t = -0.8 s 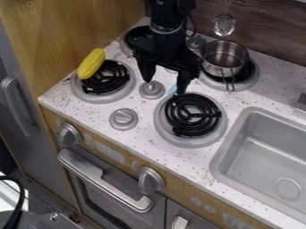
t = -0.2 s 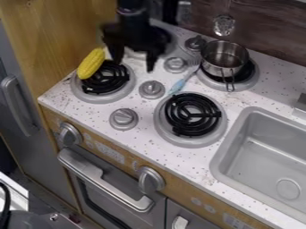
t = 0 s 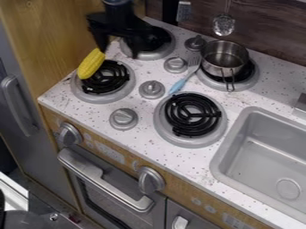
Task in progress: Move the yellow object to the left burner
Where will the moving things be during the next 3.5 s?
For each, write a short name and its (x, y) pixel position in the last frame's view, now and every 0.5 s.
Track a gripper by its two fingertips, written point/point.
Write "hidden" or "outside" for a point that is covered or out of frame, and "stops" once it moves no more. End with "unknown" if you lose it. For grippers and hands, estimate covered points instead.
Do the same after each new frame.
yellow toy corn cob: (91, 64) (91, 64) (91, 64) (95, 65) (115, 72) (142, 85) (185, 115) (190, 115)
black robot gripper: (103, 52)/(135, 58) (77, 60)/(107, 66) (66, 67)/(95, 72) (79, 74)/(105, 78) (100, 81)/(125, 84) (129, 93)/(153, 96) (171, 121)/(196, 130) (172, 124)/(201, 131)

